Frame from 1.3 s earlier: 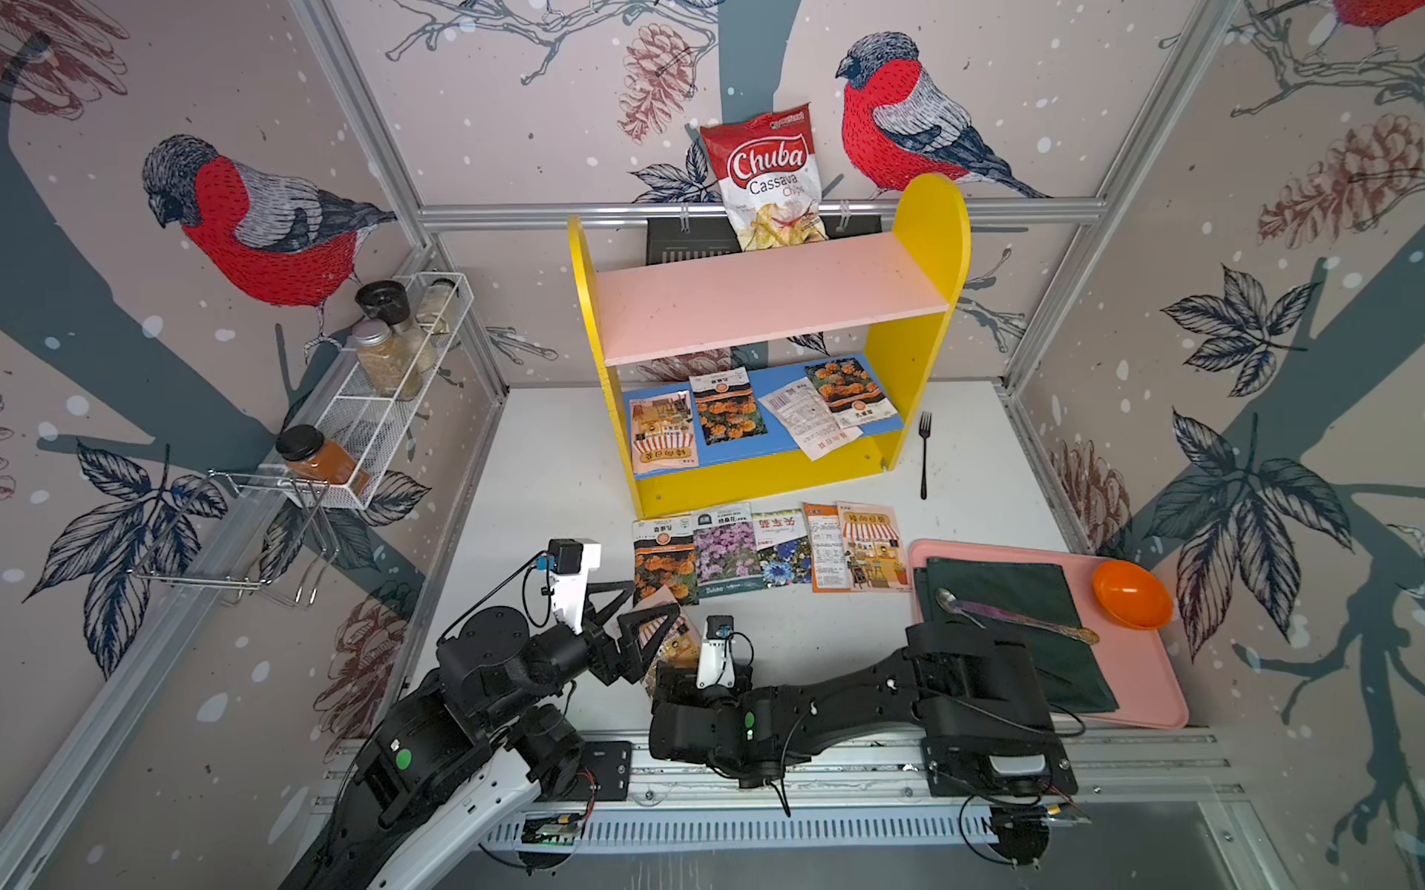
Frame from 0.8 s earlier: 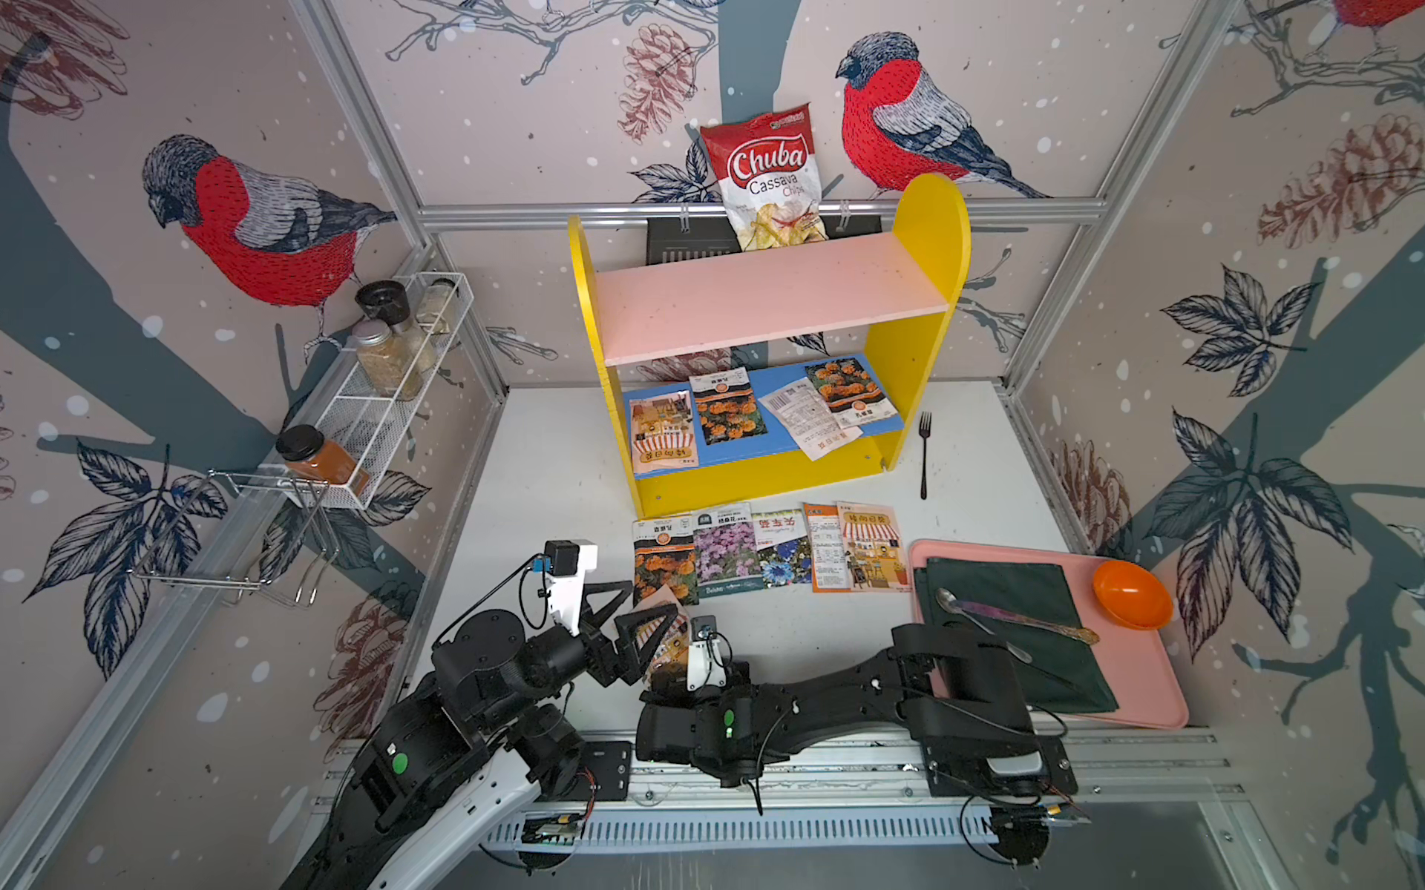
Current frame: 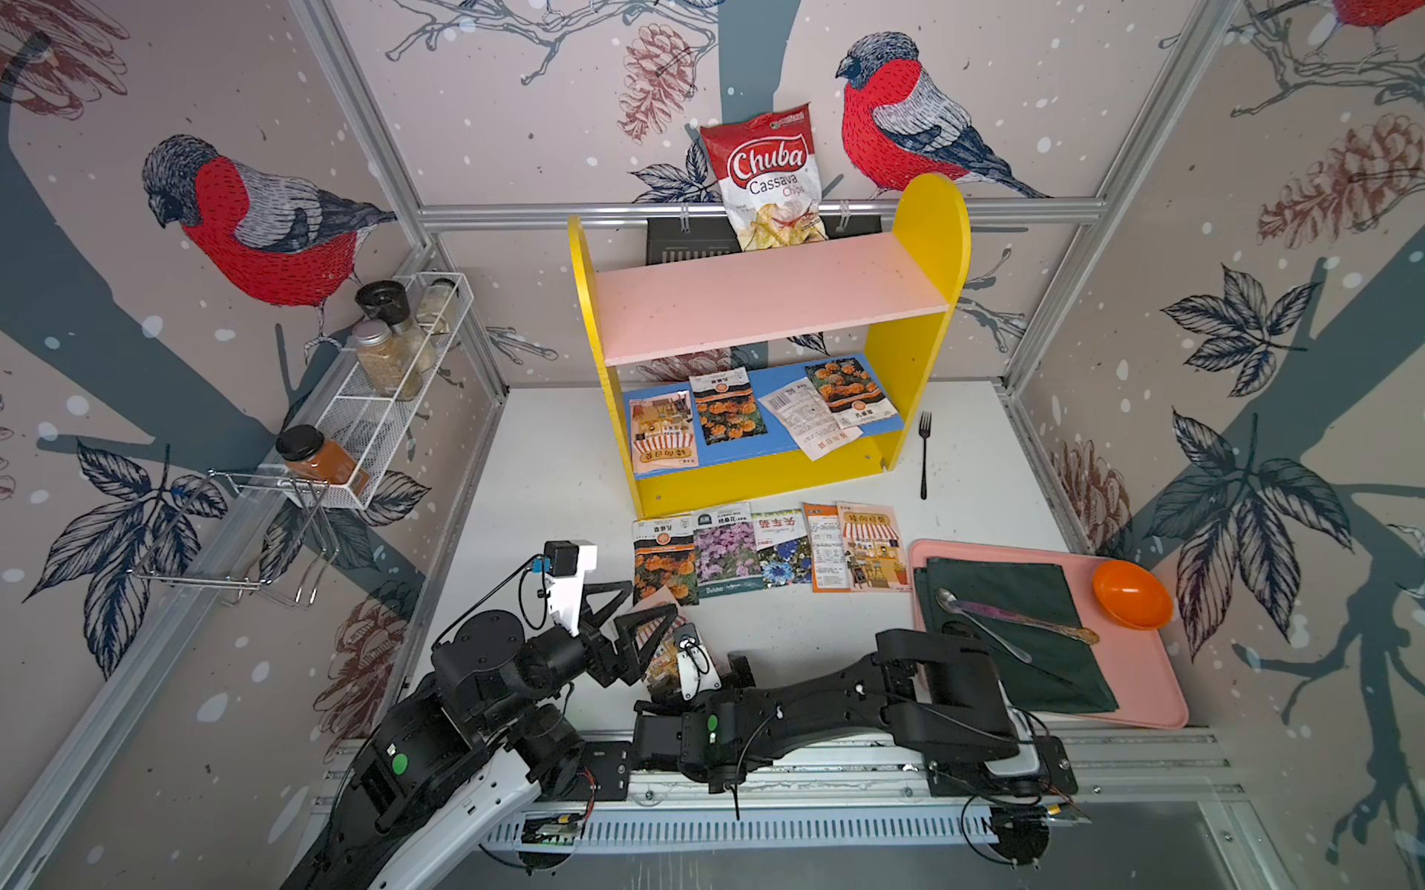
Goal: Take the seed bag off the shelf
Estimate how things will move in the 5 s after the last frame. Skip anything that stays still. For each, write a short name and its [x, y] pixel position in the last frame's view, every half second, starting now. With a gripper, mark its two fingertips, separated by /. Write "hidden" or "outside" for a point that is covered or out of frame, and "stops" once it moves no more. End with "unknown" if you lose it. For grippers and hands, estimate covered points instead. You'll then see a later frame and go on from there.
seed packet with striped awning picture: [663, 645] [664, 650] [665, 656] [666, 661] [668, 665] stops
robot's left gripper: [634, 586]/[676, 609] [631, 584]/[673, 607] [631, 583]/[673, 605] [631, 582]/[674, 604] [628, 581]/[672, 602] [628, 581]/[671, 602] [628, 582]/[671, 604] [625, 582]/[668, 604] [636, 567]/[682, 582] [669, 543]/[716, 553] [675, 543]/[720, 556]
robot's right gripper: [669, 682]/[728, 659] [672, 681]/[730, 656] [669, 679]/[723, 655] [646, 686]/[699, 655] [645, 676]/[693, 650] [661, 662]/[694, 651] [666, 671]/[696, 664] [665, 651]/[696, 644] [732, 580]/[788, 575] [850, 492]/[897, 508] [853, 461]/[886, 479]

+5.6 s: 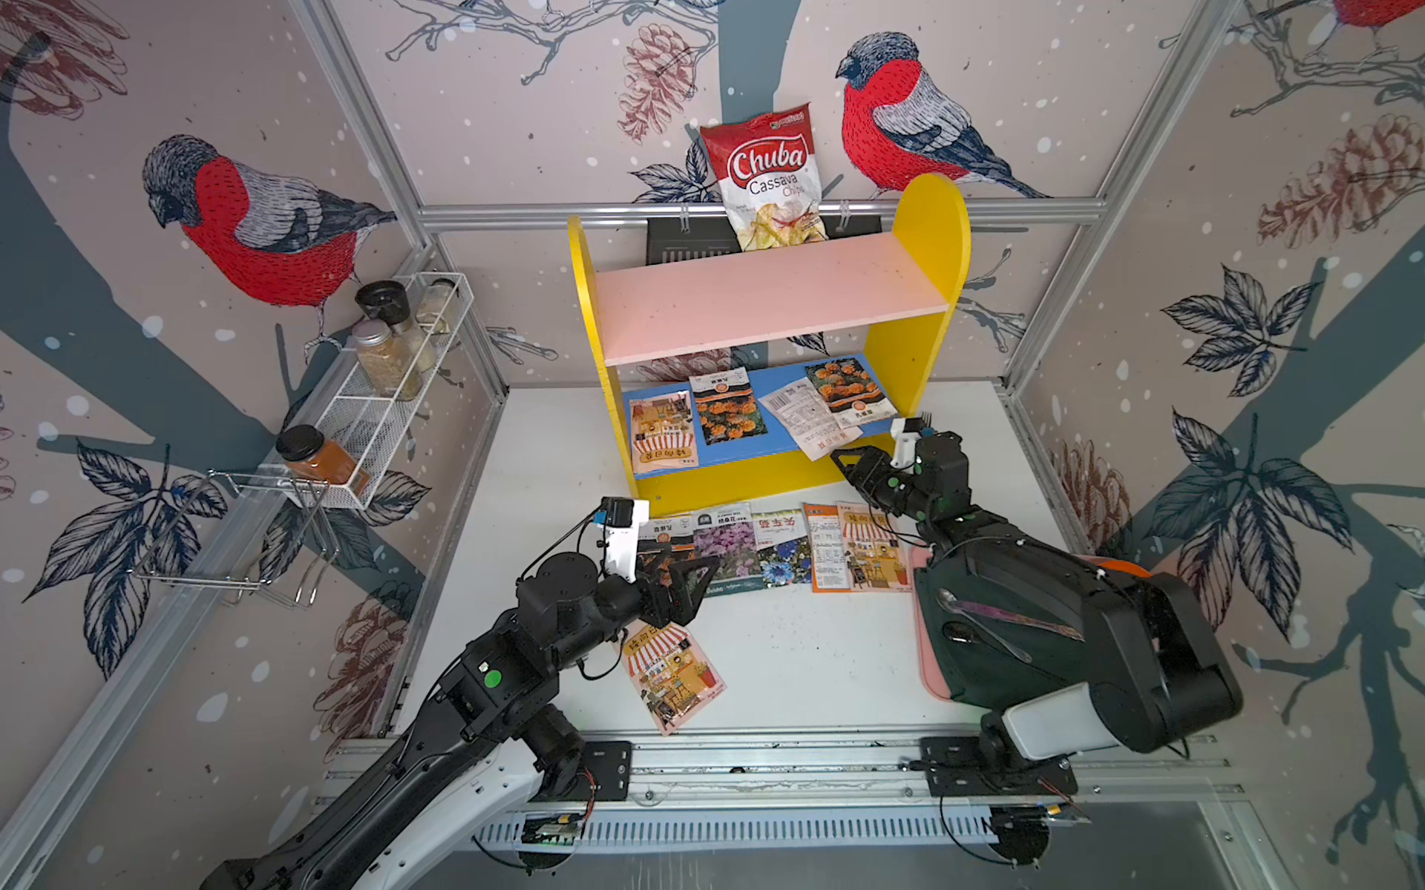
white seed packet with barcode: [810, 416] [810, 416] [809, 415] [806, 414] [806, 411] [810, 407] [813, 406] [796, 426] [758, 469] [737, 485] [734, 485]
robot's left gripper: [672, 546]/[717, 561] [670, 548]/[715, 564] [668, 548]/[713, 564] [668, 550]/[713, 565] [667, 550]/[712, 565] [669, 551]/[713, 565] [687, 542]/[723, 549] [704, 530]/[722, 526] [714, 512]/[726, 508] [714, 505]/[724, 500] [714, 501]/[720, 498]
robot's right gripper: [832, 454]/[845, 468] [821, 445]/[828, 457] [820, 443]/[824, 450] [818, 444]/[819, 446] [812, 446]/[813, 448] [816, 434]/[817, 435] [820, 436]/[821, 437] [815, 465]/[816, 466] [779, 516]/[780, 516] [763, 531]/[763, 530] [759, 536]/[759, 535]

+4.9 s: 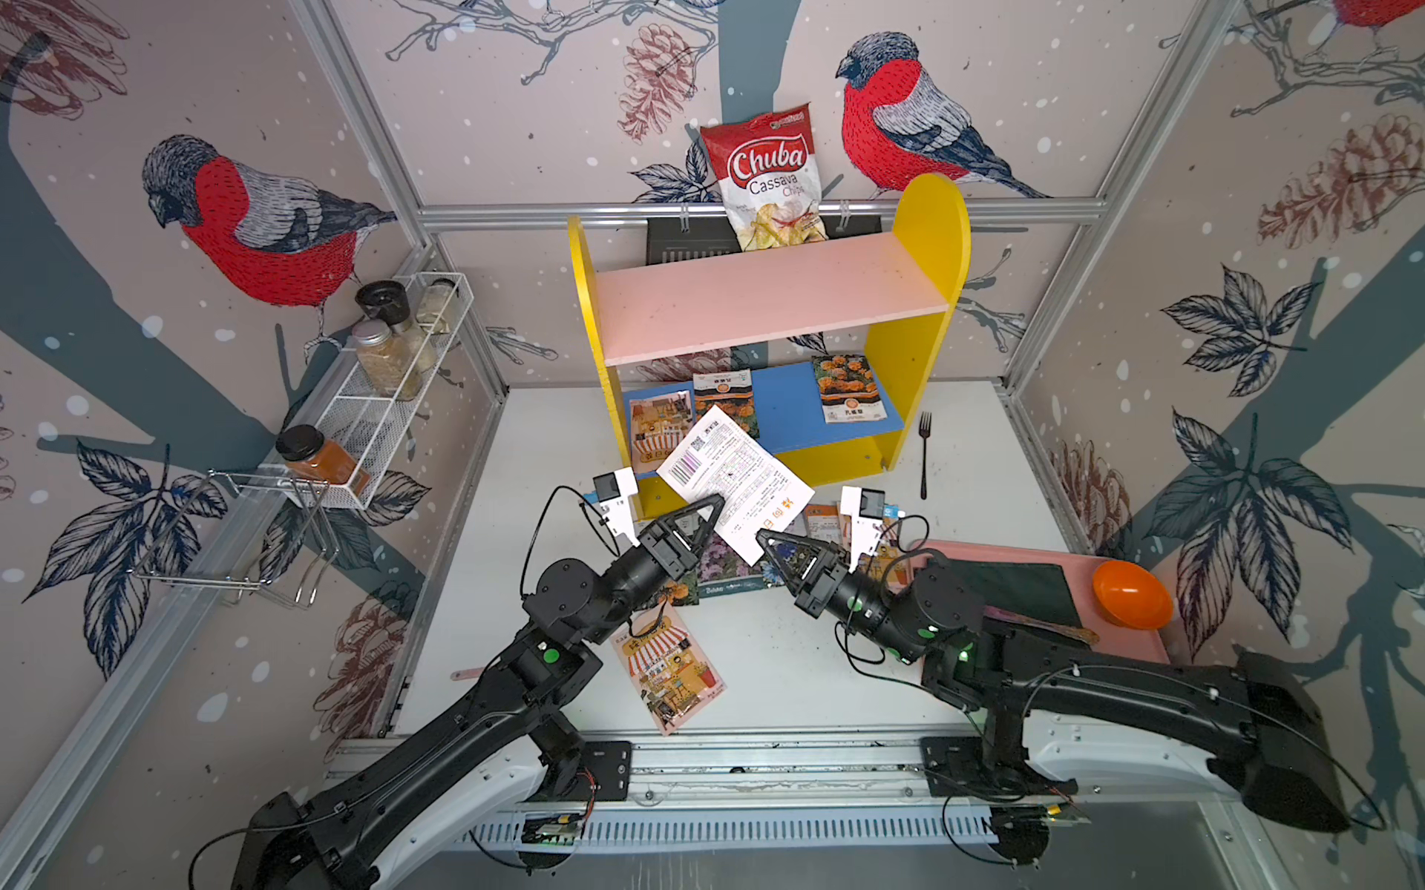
white seed packet with barcode: [735, 485] [732, 484] [731, 485] [734, 494] [746, 541] [764, 578] [767, 574] [770, 561] [779, 542] [757, 588] [740, 621]
robot's left gripper: [714, 503]/[721, 499] [713, 498]/[715, 497] [713, 494]/[713, 494] [716, 497]/[717, 497] [731, 551]/[732, 552] [744, 586]/[745, 588] [743, 577]/[744, 578] [733, 561]/[740, 570] [683, 530]/[726, 557] [644, 525]/[695, 546] [640, 530]/[692, 549]
robot's right gripper: [760, 534]/[760, 534] [758, 537]/[760, 536] [758, 537]/[762, 535] [779, 543]/[796, 533] [828, 534]/[852, 519] [788, 572]/[799, 553] [795, 570]/[797, 564] [796, 564]/[797, 562] [811, 534]/[812, 533] [776, 575]/[778, 575] [758, 625]/[760, 625]

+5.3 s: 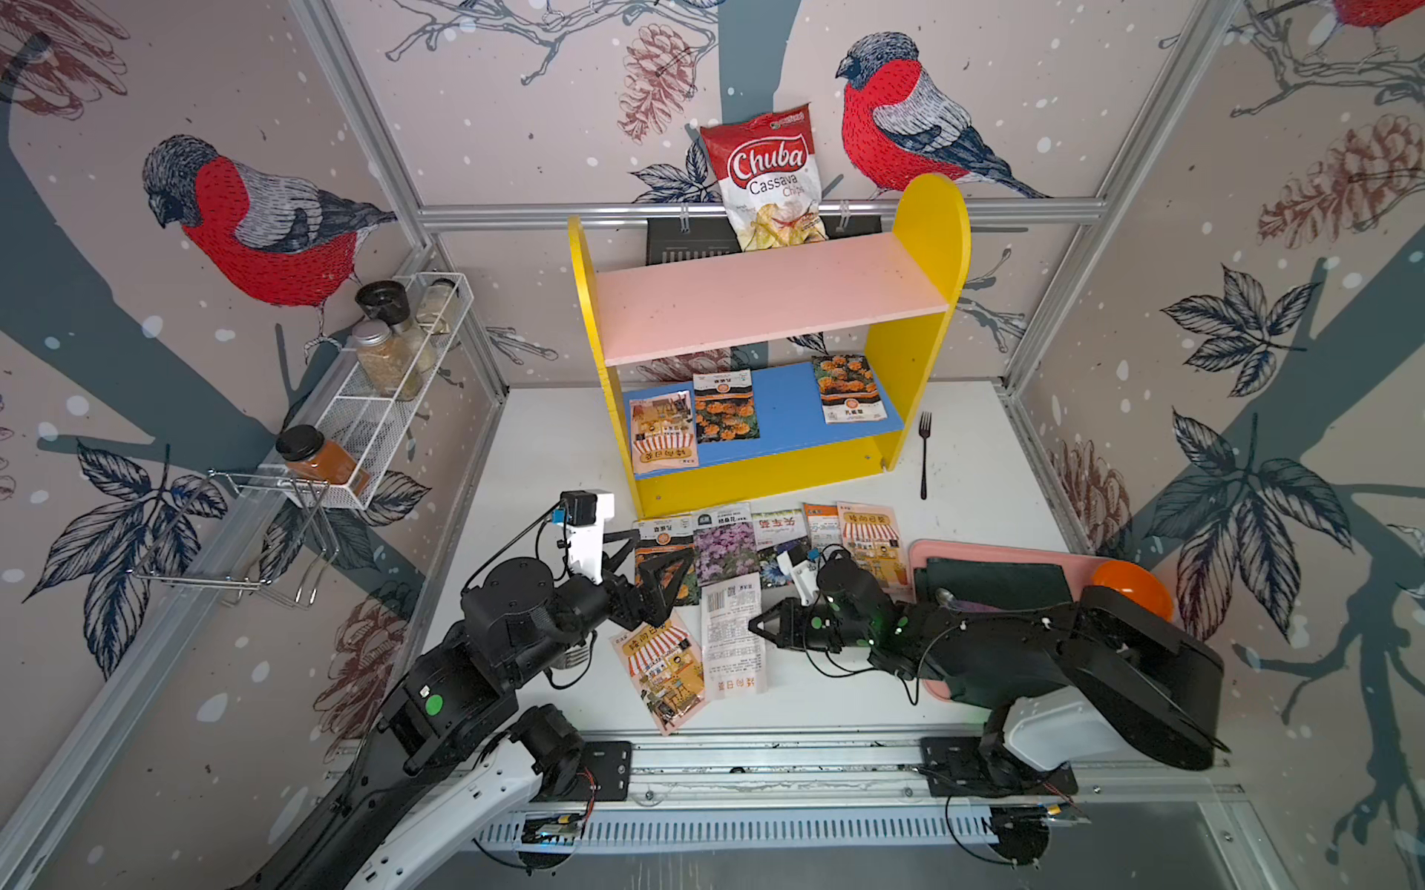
robot's left gripper: [641, 533]/[692, 552] [641, 535]/[692, 553] [641, 537]/[691, 556] [639, 539]/[690, 558] [655, 530]/[707, 546] [684, 515]/[736, 527] [677, 504]/[731, 507] [665, 513]/[720, 511] [654, 523]/[709, 519] [644, 529]/[698, 524] [641, 535]/[695, 529]
robot's right gripper: [750, 627]/[752, 627] [740, 627]/[742, 628] [739, 629]/[758, 630] [744, 616]/[773, 614] [767, 557]/[805, 553] [856, 489]/[898, 492] [832, 455]/[869, 456] [759, 432]/[805, 422] [738, 423]/[762, 418] [727, 402]/[730, 401] [722, 406]/[725, 405]

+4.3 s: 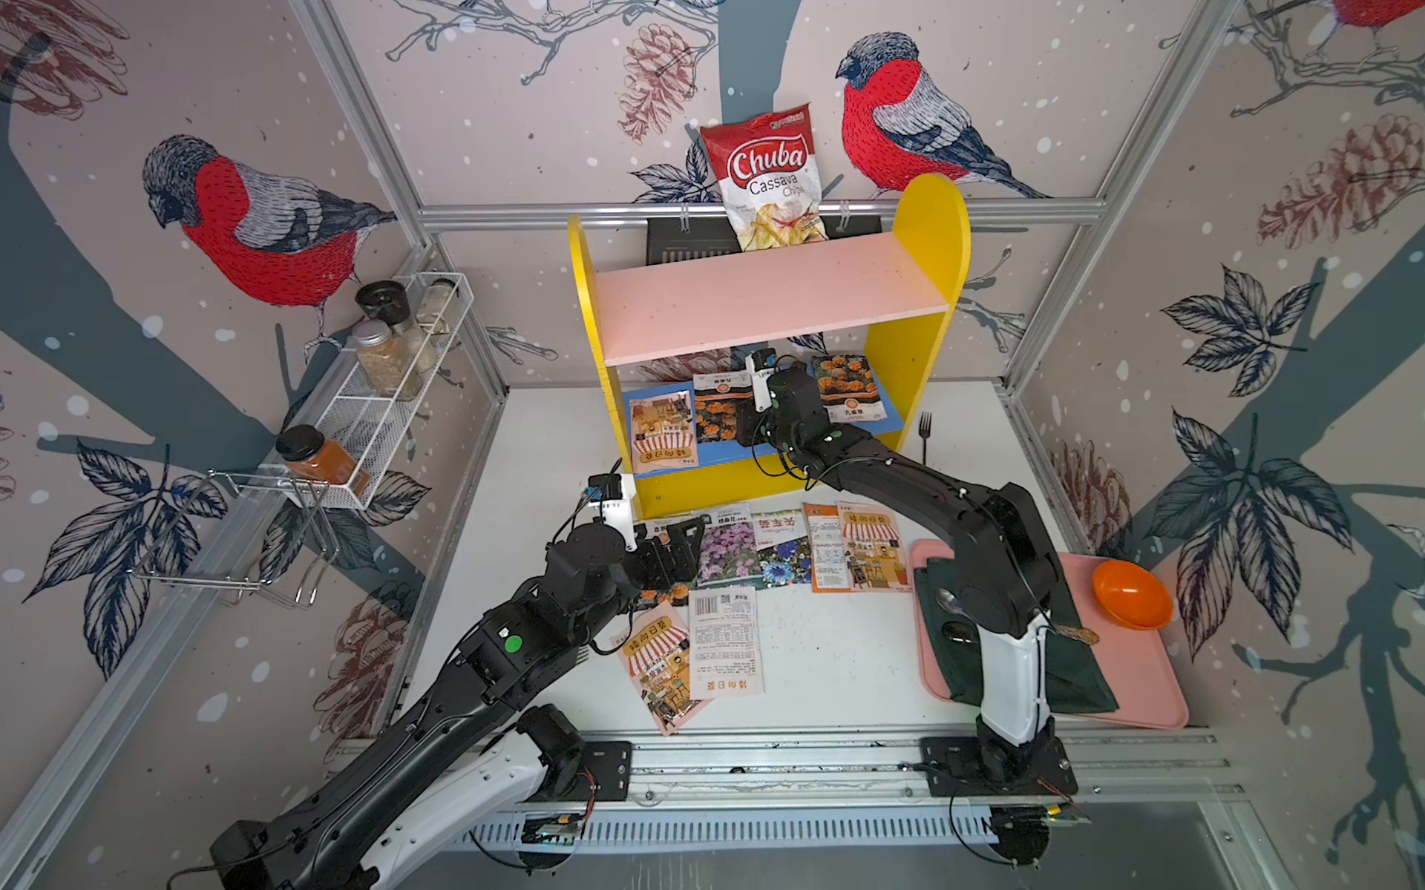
dark marigold seed packet: [726, 405] [727, 409] [728, 412] [732, 418] [740, 424] [748, 429] stops
robot's left gripper: [646, 527]/[701, 523] [642, 532]/[696, 528] [641, 539]/[695, 533] [651, 538]/[704, 533] [664, 536]/[716, 530] [689, 514]/[731, 506] [708, 492]/[735, 480] [725, 481]/[744, 470] [728, 476]/[742, 467] [729, 469]/[740, 461] [735, 462]/[737, 461]
robot's right gripper: [735, 407]/[738, 406] [721, 401]/[724, 400] [725, 416]/[728, 415] [743, 432]/[746, 431] [749, 437]/[752, 436] [759, 449]/[807, 434] [801, 480]/[849, 469] [808, 506]/[844, 489] [817, 562]/[839, 532] [820, 584]/[843, 553] [822, 590]/[844, 559]

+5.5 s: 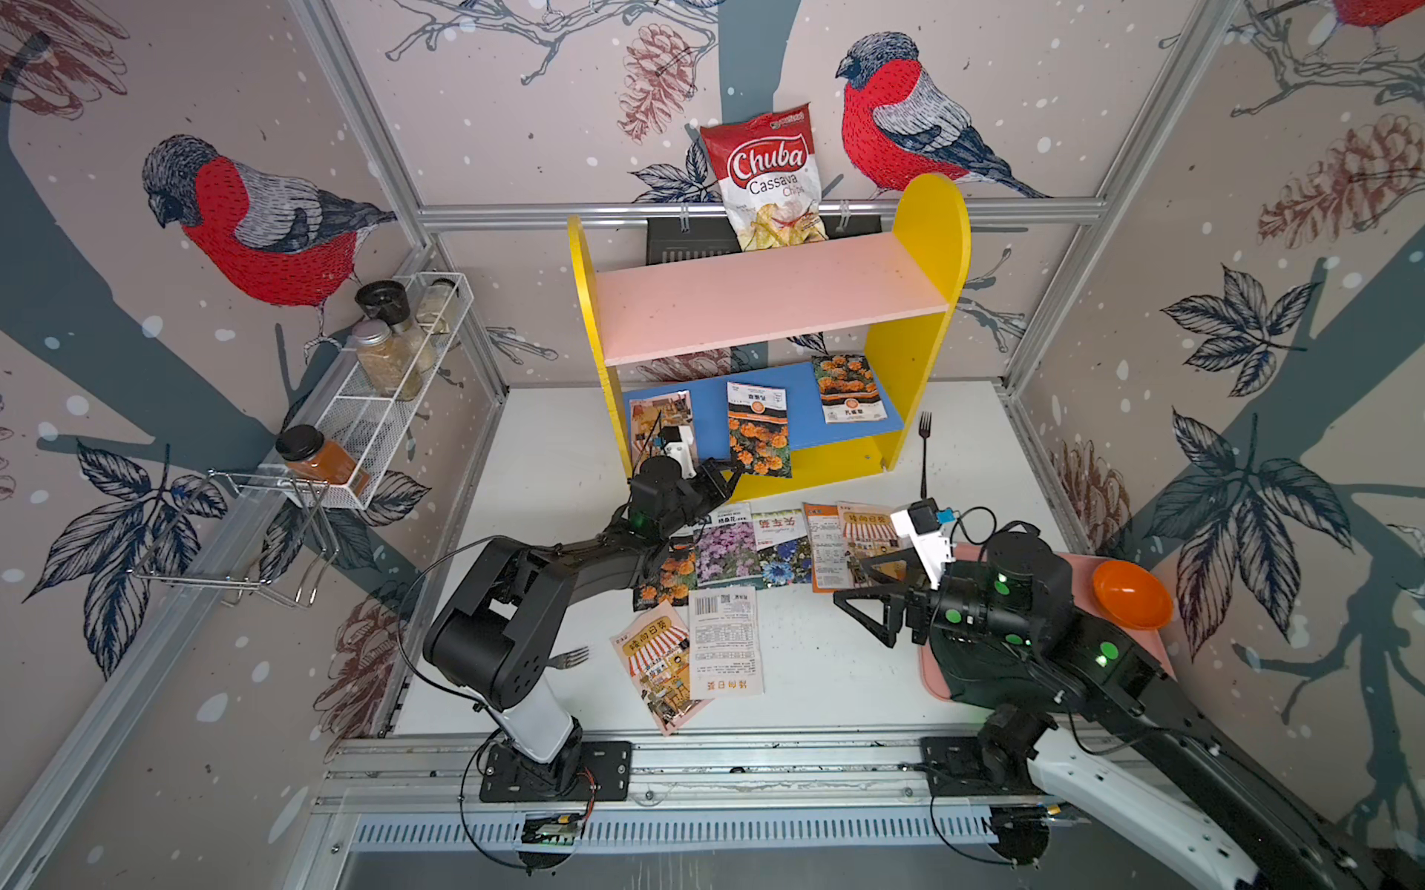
dark marigold seed packet: [759, 429] [777, 474] [779, 526] [780, 578] [784, 620] [791, 631] [786, 634] [788, 636] [810, 634] stops
robot's left gripper: [743, 466]/[744, 465] [756, 509]/[757, 508] [757, 577]/[758, 576] [752, 621]/[753, 620] [769, 653]/[770, 652] [770, 663]/[774, 659] [764, 679]/[785, 659] [759, 673]/[800, 649] [785, 683]/[838, 673] [771, 680]/[828, 676] [745, 624]/[799, 619]
robot's right gripper: [835, 597]/[859, 566] [839, 593]/[864, 563] [840, 589]/[866, 559] [839, 589]/[866, 559] [841, 587]/[868, 557] [845, 592]/[871, 562] [844, 593]/[871, 562] [846, 594]/[872, 563] [854, 594]/[883, 563] [856, 594]/[885, 564] [865, 560]/[907, 541]

